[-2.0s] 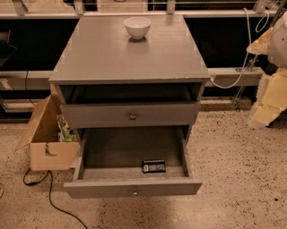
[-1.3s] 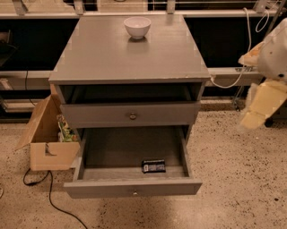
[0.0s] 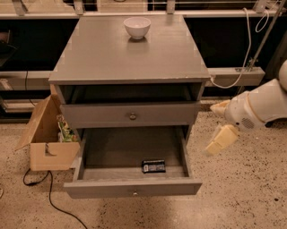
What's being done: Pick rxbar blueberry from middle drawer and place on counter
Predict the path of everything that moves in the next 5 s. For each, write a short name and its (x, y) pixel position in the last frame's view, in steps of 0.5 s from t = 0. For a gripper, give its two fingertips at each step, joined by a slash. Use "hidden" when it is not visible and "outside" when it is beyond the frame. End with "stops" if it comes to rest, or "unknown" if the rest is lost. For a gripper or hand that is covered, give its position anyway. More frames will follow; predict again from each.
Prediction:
robot gripper: (204, 154)/(210, 108) (196, 164)/(203, 122) (185, 167)/(192, 128) (175, 166)/(183, 130) (174, 167)/(182, 131) (171, 171)/(176, 136) (167, 174)/(168, 139) (164, 174)/(164, 139) (161, 173)/(160, 140) (158, 175)/(157, 143) (156, 177)/(153, 146)

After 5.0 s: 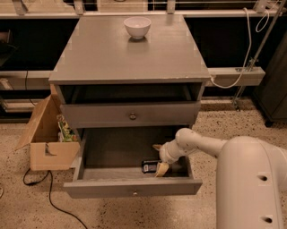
dark blue rxbar: (153, 166) (153, 166) (153, 166) (153, 166) (159, 164) (167, 160) (174, 156) (172, 147) (167, 136) (167, 127) (163, 109)
robot gripper: (156, 177)/(153, 146) (155, 177)/(151, 149) (152, 176)/(149, 153) (149, 172)/(148, 158) (155, 169)/(154, 156) (162, 166)/(161, 152) (168, 162)/(166, 148) (166, 154)/(165, 139) (161, 144)/(159, 127) (160, 134)/(158, 117) (155, 116)/(154, 99)

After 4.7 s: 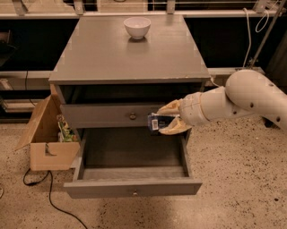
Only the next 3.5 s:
dark blue rxbar: (167, 124) (161, 102) (156, 80) (151, 67) (146, 54) (151, 56) (156, 59) (156, 59)
robot gripper: (159, 131)/(157, 113) (153, 109)/(152, 92) (147, 87)/(147, 70) (143, 72)/(144, 57) (138, 57)/(142, 44) (141, 58)/(145, 47) (145, 59)/(149, 51) (144, 62)/(153, 46)

